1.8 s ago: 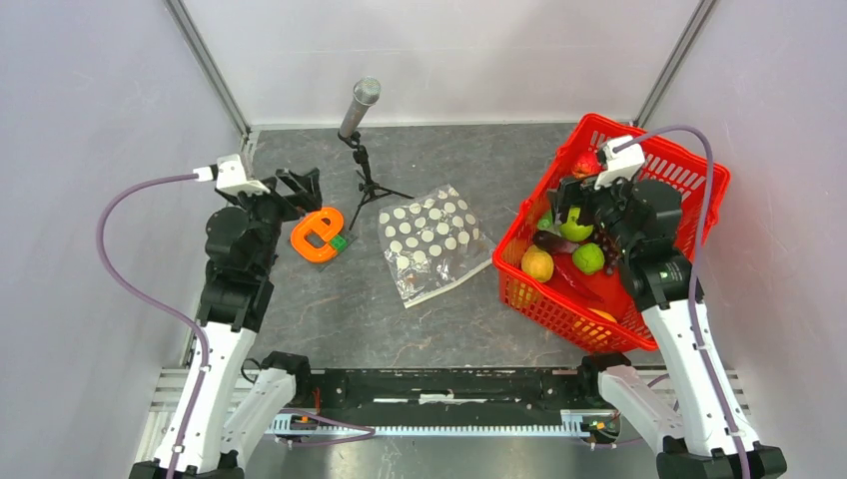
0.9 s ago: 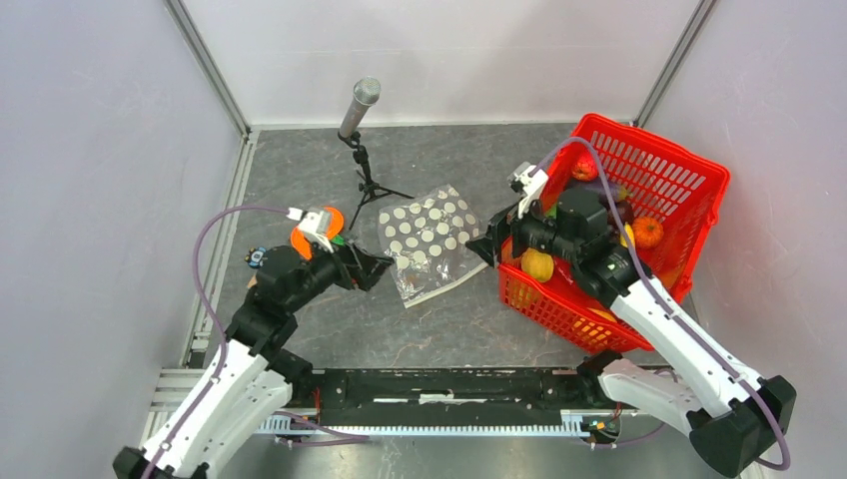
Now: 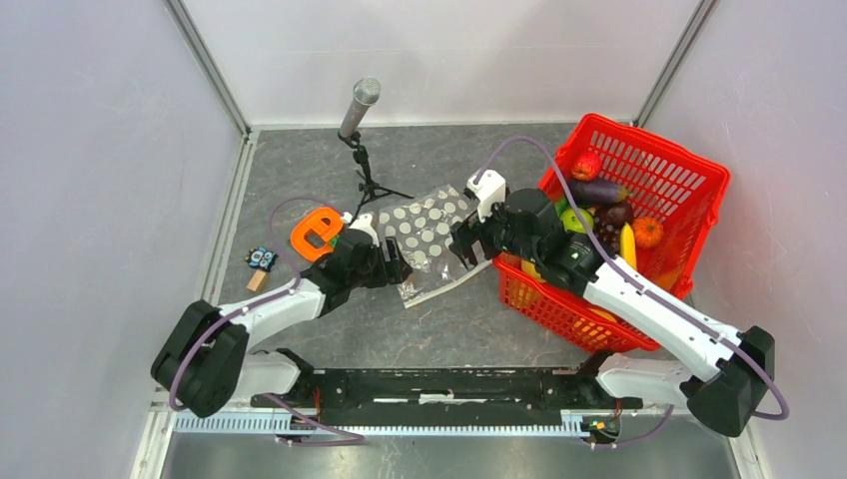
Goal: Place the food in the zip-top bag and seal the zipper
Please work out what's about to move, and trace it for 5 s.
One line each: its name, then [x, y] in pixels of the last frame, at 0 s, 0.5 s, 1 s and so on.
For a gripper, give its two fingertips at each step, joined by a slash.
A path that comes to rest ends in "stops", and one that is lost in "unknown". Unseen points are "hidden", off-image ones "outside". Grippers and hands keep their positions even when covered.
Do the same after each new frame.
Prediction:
clear polka-dot zip-top bag: [431, 243] [435, 242] [435, 242] [408, 223] [390, 229] [378, 248] [376, 251] [375, 251] [373, 249] [374, 238] [387, 224]
robot's left gripper: [385, 272]/[410, 269] [398, 266]/[406, 265] [404, 269]/[404, 269] [396, 248]/[396, 248] [381, 249]/[381, 249] [376, 246]/[376, 246] [373, 252]/[373, 252] [373, 252]/[373, 252] [373, 255]/[373, 255] [343, 235]/[373, 237] [367, 247]/[394, 258]
robot's right gripper: [451, 244]/[481, 218] [451, 244]/[480, 218] [450, 244]/[480, 218] [446, 248]/[470, 219] [427, 277]/[432, 242] [428, 282]/[430, 262] [418, 284]/[420, 263] [410, 276]/[412, 266] [405, 261]/[405, 261] [402, 228]/[402, 228] [416, 238]/[416, 238]

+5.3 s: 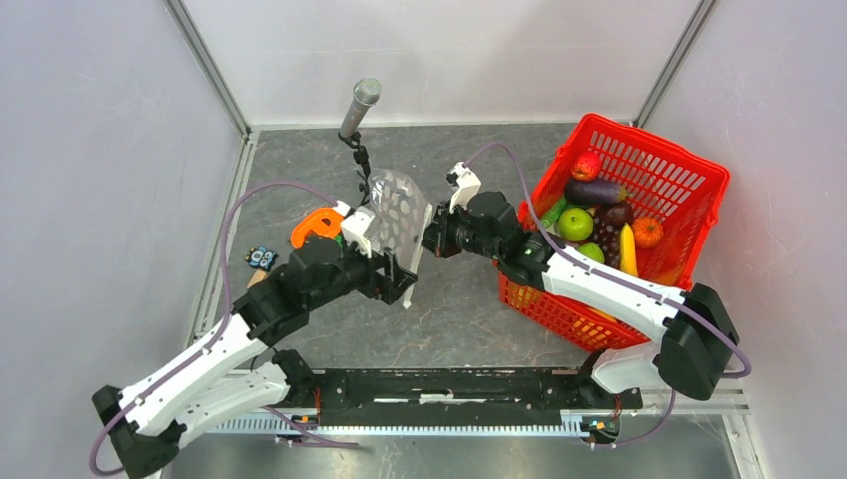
clear polka-dot zip-top bag: [398, 228] [404, 225] [407, 224] [409, 223] [411, 220] [414, 216] [417, 223] [412, 234] [400, 246] [394, 261] [393, 258]
robot's left gripper: [388, 261]/[415, 276] [388, 250]/[416, 262] [390, 239]/[420, 249] [391, 237]/[420, 246] [386, 239]/[415, 247] [375, 250]/[404, 257] [384, 248]/[397, 251] [387, 244]/[387, 244] [380, 250]/[380, 250] [388, 267]/[388, 267] [391, 261]/[391, 261]
robot's right gripper: [416, 236]/[416, 236] [417, 234]/[417, 234] [419, 233]/[419, 233] [421, 232]/[421, 232] [423, 231]/[423, 231] [422, 228]/[422, 228] [424, 236]/[424, 236] [432, 247]/[432, 247] [438, 241]/[438, 241] [431, 249]/[435, 246] [425, 231]/[436, 223]

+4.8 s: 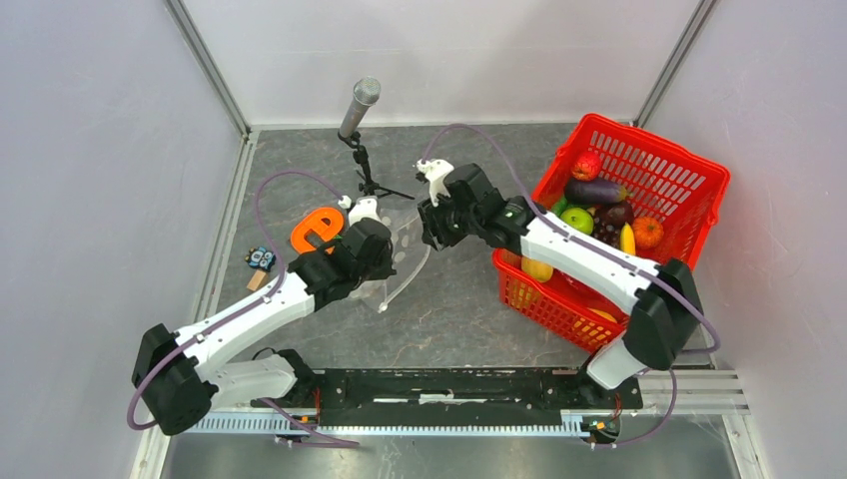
clear polka-dot zip-top bag: [392, 258] [394, 257] [394, 257] [394, 257] [394, 257] [393, 257] [393, 256] [395, 256] [398, 254] [402, 253] [405, 247]
red apple: [586, 165] [586, 165] hidden [588, 165] [586, 166] [584, 170] [572, 170] [500, 205] [431, 247] [430, 243] [401, 253]
robot's left gripper: [389, 260]/[389, 260] [394, 260]/[394, 260] [393, 260]/[393, 260] [394, 260]/[394, 260] [394, 260]/[394, 260] [394, 261]/[394, 261] [393, 260]/[393, 260] [398, 260]/[398, 260] [402, 261]/[402, 261] [406, 257]/[406, 257] [402, 245]/[402, 245]
robot's right gripper: [424, 238]/[435, 230] [486, 184]/[529, 172] [589, 167]/[624, 180] [585, 167]/[611, 181] [580, 156]/[605, 168] [583, 158]/[597, 165] [594, 160]/[612, 166] [485, 209]/[496, 198] [429, 252]/[441, 239] [424, 244]/[443, 232] [424, 237]/[448, 219]

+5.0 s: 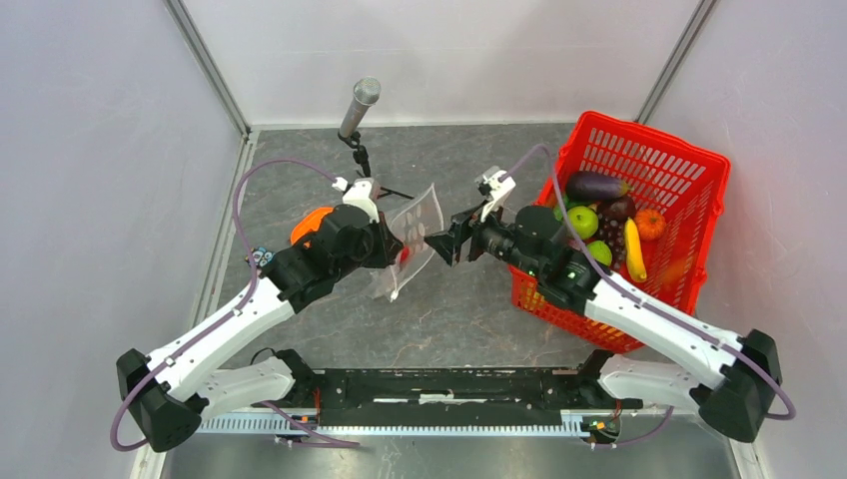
red plastic basket: [619, 230] [619, 230] [619, 230] [619, 230] [618, 231] [610, 233] [602, 235] stops
dark purple plum: [619, 209] [619, 209] hidden hidden [619, 209] hidden hidden [554, 224] [549, 215] [542, 205] [517, 212]
bumpy green lime: [596, 255] [596, 255] hidden hidden hidden hidden [576, 267] [567, 269] stops
robot's right gripper: [426, 236]/[450, 217] [456, 226]/[487, 212] [556, 175]/[597, 180] [555, 220]/[587, 221] [538, 256]/[563, 240] [539, 236]/[554, 225] [548, 224]/[563, 216] [547, 220]/[562, 214] [544, 205]/[558, 199] [546, 200]/[560, 191] [528, 220]/[536, 201]

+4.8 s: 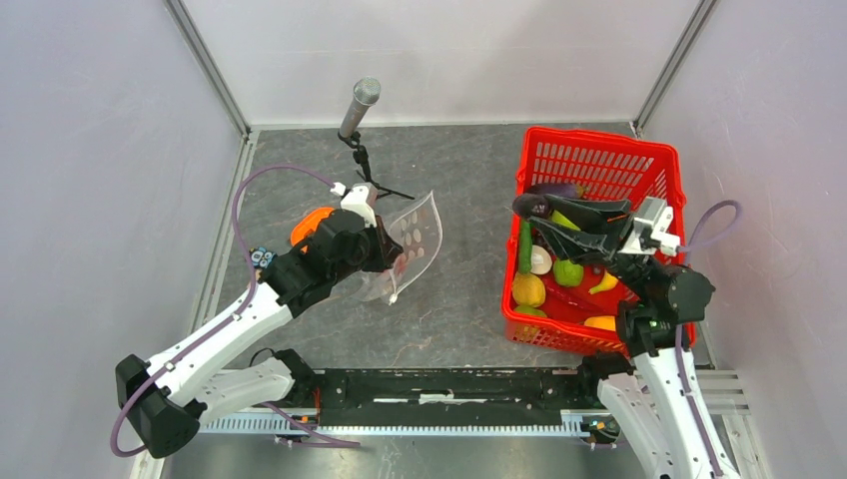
clear polka-dot zip-top bag: [404, 250] [414, 251] [421, 251] [420, 247] [413, 247] stops
red plastic basket: [600, 239] [600, 239] [600, 239] [600, 239] [600, 239] [600, 239] [599, 238] [597, 236] [588, 205] [582, 184] [582, 184]
red apple: [396, 261] [409, 262] [417, 263] [417, 261] [409, 261] stops
dark purple plum: [531, 205] [487, 228] [449, 246] [431, 248] [418, 252] stops
bumpy green lime: [568, 271] [568, 271] [568, 271] hidden hidden [568, 271] [568, 270] [568, 269] [565, 232] [563, 211] [561, 213]
green apple: [572, 216] hidden [572, 216] [572, 216] [572, 216] [572, 216] [571, 215] [569, 214] [568, 186] [566, 165] hidden
robot's left gripper: [400, 248]/[400, 248] [411, 250]/[411, 250] [417, 253]/[417, 253] [414, 247]/[414, 247] [411, 245]/[411, 245] [391, 239]/[391, 239] [399, 244]/[399, 244] stops
robot's right gripper: [532, 211]/[543, 195] [494, 248]/[496, 227] [452, 253]/[454, 234] [431, 247]/[434, 231] [423, 252]/[429, 224] [444, 238]/[459, 204] [531, 192]/[565, 187] [559, 170]/[585, 173] [558, 113]/[587, 120] [549, 139]/[579, 140] [539, 194]/[564, 189]

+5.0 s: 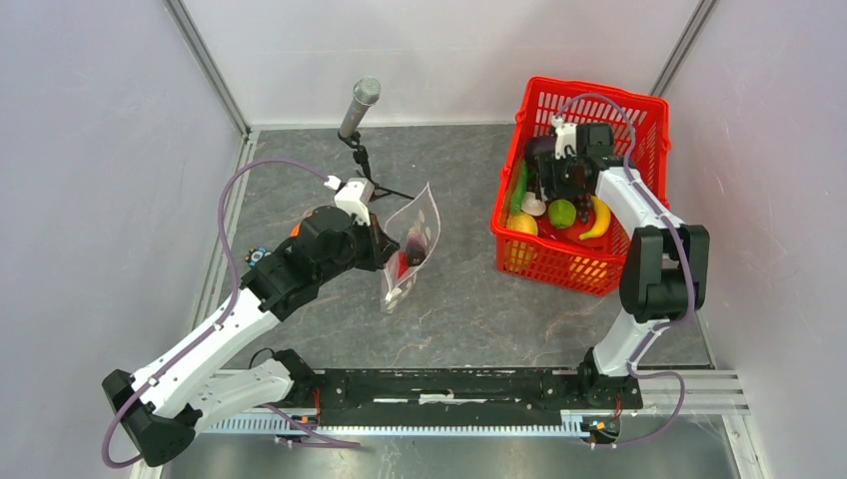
red apple: [404, 262] [401, 266] [401, 266] [401, 266] [401, 266] [402, 267] [403, 268] [404, 269] [400, 268] [387, 274] [383, 276]
bumpy green lime: [561, 213] [567, 221] [568, 220] [569, 219] [555, 216] [504, 219] [453, 221] [421, 221] [417, 242] [400, 241] [394, 240]
robot's right gripper: [539, 195]/[564, 190] [544, 212]/[570, 203] [560, 204]/[592, 199] [554, 226]/[582, 221] [565, 202]/[591, 199] [522, 173]/[544, 163] [452, 223]/[462, 198] [411, 235]/[419, 209] [411, 244]/[418, 213] [417, 230]/[430, 196] [527, 152]/[571, 142]

